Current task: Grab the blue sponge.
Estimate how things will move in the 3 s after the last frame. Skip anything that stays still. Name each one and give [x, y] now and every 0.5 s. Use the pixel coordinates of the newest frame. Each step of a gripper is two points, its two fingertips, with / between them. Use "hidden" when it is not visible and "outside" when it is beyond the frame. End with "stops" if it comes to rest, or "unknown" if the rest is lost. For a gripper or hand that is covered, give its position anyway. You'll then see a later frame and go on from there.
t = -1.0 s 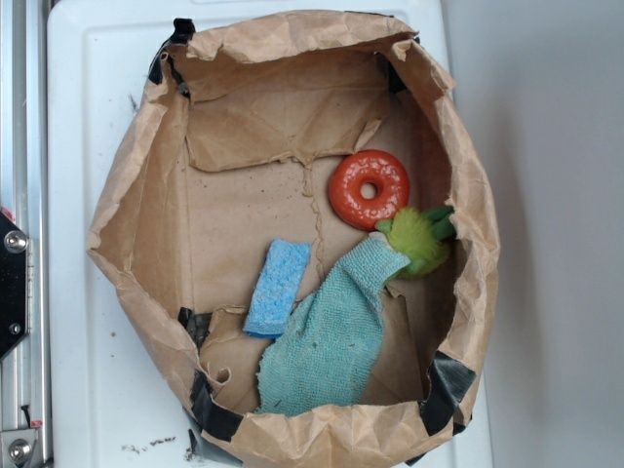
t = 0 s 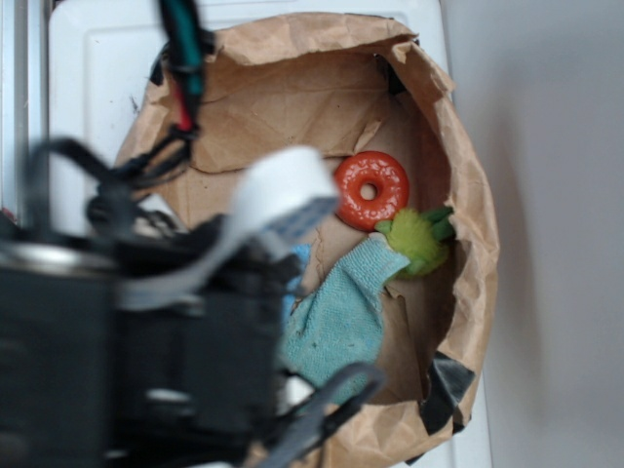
teal cloth: [329, 331] [329, 331] [329, 331] [329, 331] [331, 328] [307, 322] [259, 315]
black robot gripper: [190, 268]/[185, 366] [285, 230]/[279, 311] [286, 232]/[278, 308] [305, 296]/[280, 361] [302, 315]/[293, 343] [289, 293]/[280, 324] [296, 263]/[289, 307]

